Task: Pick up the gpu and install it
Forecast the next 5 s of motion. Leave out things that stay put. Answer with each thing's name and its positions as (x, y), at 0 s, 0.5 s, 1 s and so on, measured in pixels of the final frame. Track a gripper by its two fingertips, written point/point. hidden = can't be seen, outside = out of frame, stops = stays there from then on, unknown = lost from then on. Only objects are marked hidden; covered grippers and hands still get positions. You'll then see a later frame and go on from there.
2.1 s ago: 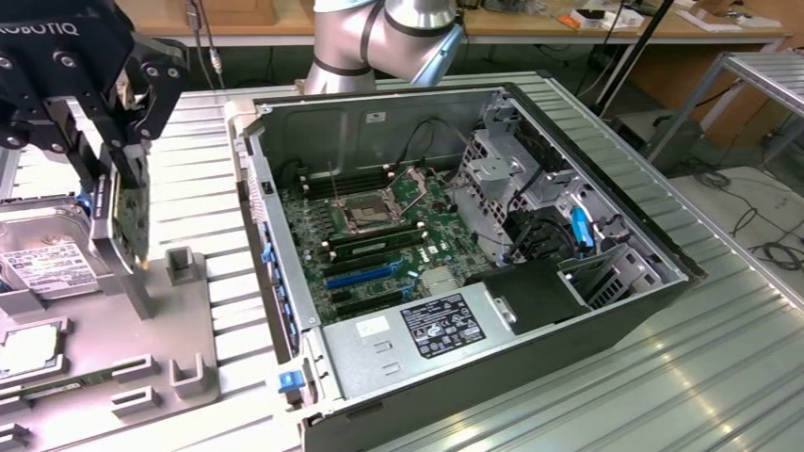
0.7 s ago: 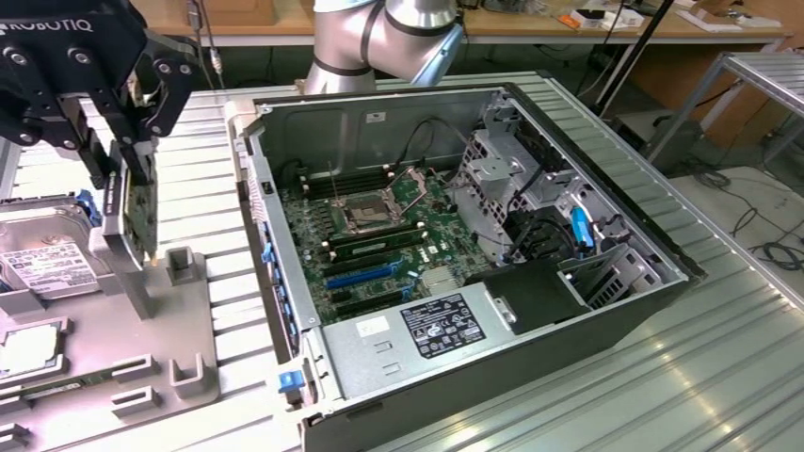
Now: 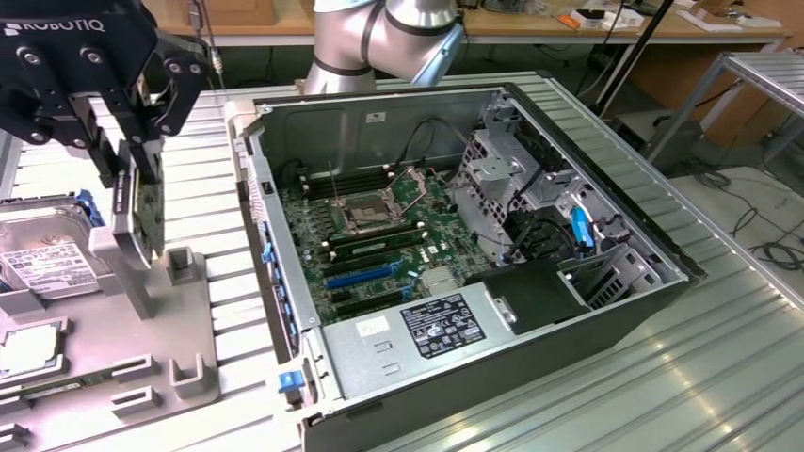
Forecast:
graphics card: (138, 192) (148, 190) (159, 188) (170, 186) (178, 184) (190, 181) (204, 178) (220, 175) (234, 173) (247, 171) (260, 169)
gripper: (149, 172)/(121, 175) (157, 171)/(130, 174) (167, 170)/(140, 173) (178, 169)/(152, 171) (189, 167)/(163, 170) (200, 166)/(174, 168) (215, 164)/(190, 166) (231, 162)/(206, 164) (247, 160)/(223, 162) (258, 159)/(235, 161) (274, 157)/(251, 159)

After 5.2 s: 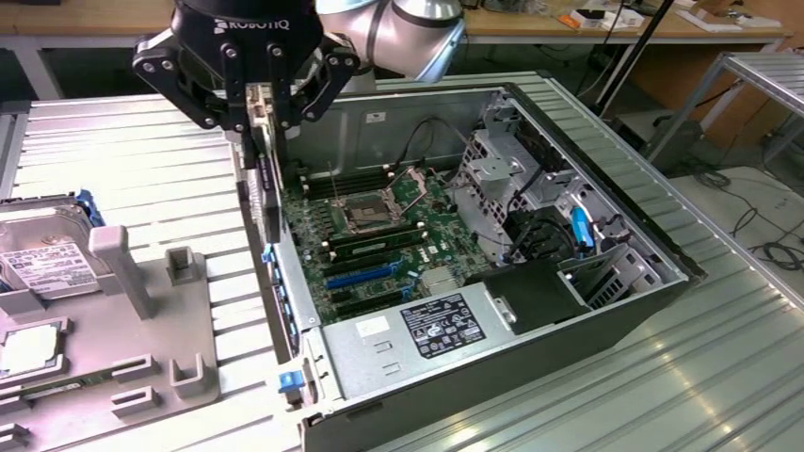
graphics card: (265, 168) (283, 165) (297, 163) (308, 162) (320, 160) (330, 159) (341, 157) (350, 156) (360, 155) (369, 153) (381, 152)
gripper: (280, 156)/(258, 158) (295, 154)/(273, 156) (306, 153)/(285, 155) (316, 151)/(295, 153) (331, 149)/(311, 151) (340, 148)/(320, 150) (351, 147)/(331, 149) (358, 146)/(339, 148) (367, 145)/(348, 147) (379, 143)/(360, 145) (388, 142)/(370, 144)

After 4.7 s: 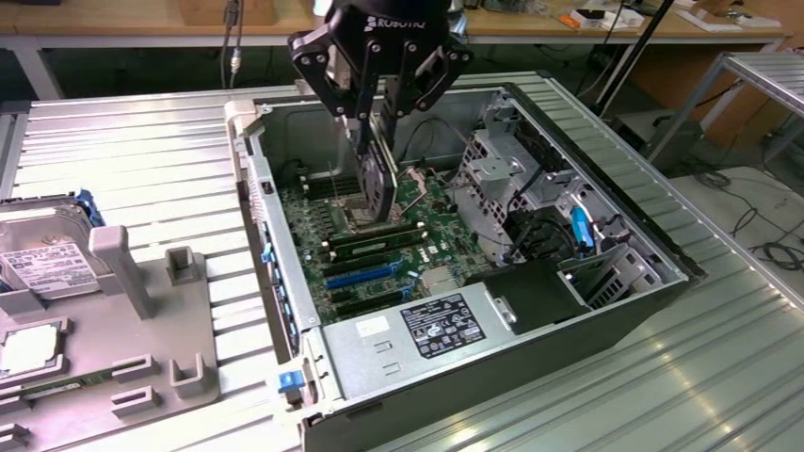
graphics card: (373, 153) (387, 151) (399, 150) (411, 148) stops
gripper: (383, 143)/(364, 145) (394, 141)/(376, 143) (409, 140)/(391, 141) (418, 139)/(401, 140) stops

